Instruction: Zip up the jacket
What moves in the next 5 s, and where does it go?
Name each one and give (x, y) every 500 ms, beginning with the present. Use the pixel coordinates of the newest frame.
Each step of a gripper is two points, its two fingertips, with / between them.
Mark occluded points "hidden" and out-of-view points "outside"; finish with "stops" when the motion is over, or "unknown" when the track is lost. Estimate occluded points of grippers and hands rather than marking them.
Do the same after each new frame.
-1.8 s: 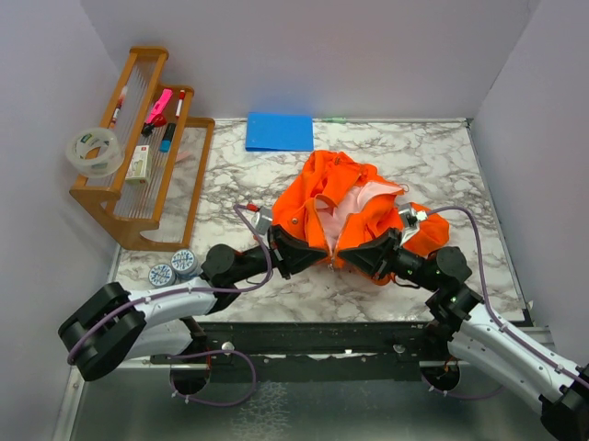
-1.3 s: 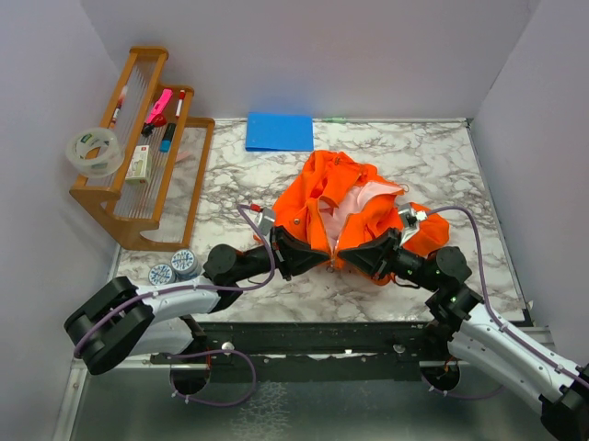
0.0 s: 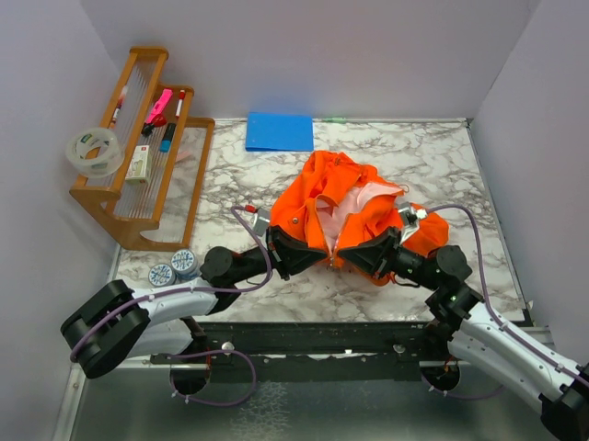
orange jacket: (354, 215) (354, 215) (354, 215) (353, 216) (353, 217) (352, 219) (352, 220) (352, 222) (351, 224) stops
robot's left gripper: (327, 251)/(327, 251) (327, 251)/(327, 251) (328, 252)/(328, 252) (328, 253)/(328, 253) (330, 255)/(330, 255) (332, 256)/(332, 256) (334, 261)/(334, 261) (335, 264)/(335, 264) (335, 267)/(335, 267) (334, 278)/(334, 278) (328, 285)/(328, 285)
robot's right gripper: (338, 251)/(339, 251) (338, 251)/(338, 251) (339, 250)/(339, 250) (338, 247)/(338, 247) (339, 246)/(339, 245) (339, 245)/(339, 244) (342, 246)/(342, 246) (342, 247)/(343, 247) (344, 252)/(344, 252) (345, 264)/(345, 264) (340, 272)/(341, 272)

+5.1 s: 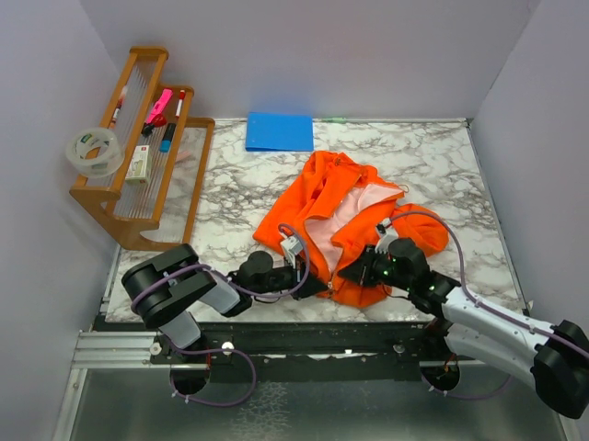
orange jacket: (351, 228) (350, 228) (350, 229) (349, 226) (354, 204) (360, 187) stops
robot's left gripper: (328, 287)/(328, 287) (324, 296)/(324, 296) (320, 299)/(320, 299) (319, 298)/(319, 298) (330, 264)/(330, 264) (332, 248)/(332, 248) (327, 256)/(327, 256) (327, 261)/(327, 261) (330, 259)/(330, 259) (331, 257)/(331, 257) (336, 250)/(336, 250)
robot's right gripper: (340, 271)/(342, 271) (343, 250)/(357, 245) (328, 252)/(345, 241) (327, 248)/(338, 248) (343, 211)/(344, 211) (350, 190)/(351, 190) (347, 186)/(357, 186) (354, 207)/(368, 196) (345, 261)/(349, 242) (332, 279)/(332, 263) (332, 268)/(339, 245)

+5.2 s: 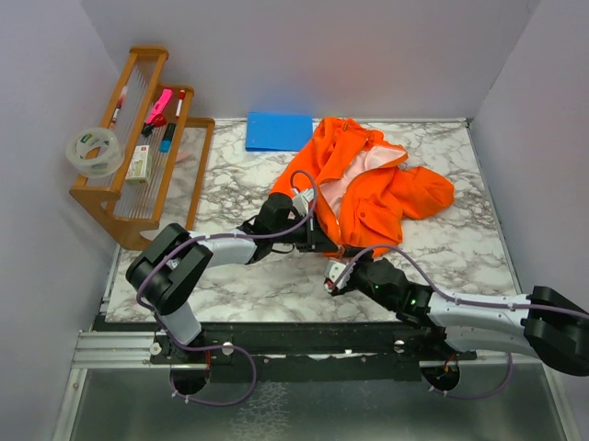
robot's right gripper: (333, 268)/(342, 245) (336, 261)/(348, 240) (339, 255)/(351, 235) (343, 250)/(345, 246) (342, 253)/(346, 245) (350, 266)/(356, 250) (350, 257)/(355, 242) (348, 250)/(350, 244) (344, 252)/(347, 243) (342, 250)/(343, 247) (338, 250)/(338, 249)

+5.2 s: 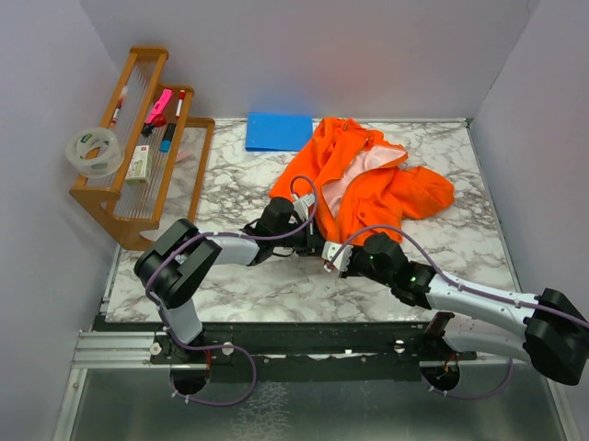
robot's left gripper: (335, 252)/(335, 252) (335, 252)/(335, 252) (336, 252)/(336, 252) (335, 262)/(335, 262) (325, 269)/(325, 269) (316, 270)/(316, 270) (307, 269)/(307, 269) (302, 267)/(302, 267) stops
robot's right gripper: (338, 251)/(338, 251) (342, 247)/(342, 247) (344, 234)/(344, 234) (349, 221)/(349, 221) (352, 218)/(355, 215) (342, 231)/(352, 218) (327, 250)/(338, 235) (319, 250)/(330, 236) (318, 242)/(322, 237) (321, 239)/(321, 239) (336, 218)/(336, 218)

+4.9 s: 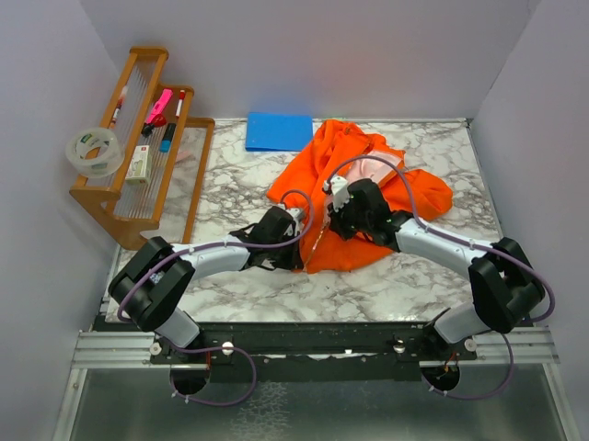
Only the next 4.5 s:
orange jacket: (355, 197) (355, 197) (352, 198) (351, 199) (354, 198) (357, 185) (357, 182) (354, 187) stops
robot's left gripper: (301, 266)/(301, 266) (300, 267)/(300, 267) (292, 266)/(292, 266) (282, 261)/(282, 261) (272, 258)/(272, 258) (274, 232)/(274, 232) (234, 195)/(263, 189) (229, 180)/(259, 179) (220, 211)/(249, 208) (215, 213)/(245, 210)
robot's right gripper: (332, 225)/(332, 225) (349, 194)/(349, 194) (360, 164)/(360, 164) (381, 138)/(382, 138) (402, 121)/(402, 121) (420, 98)/(421, 98) (421, 82)/(458, 83) (372, 166)/(395, 174) (389, 197)/(420, 197) (382, 202)/(412, 201)

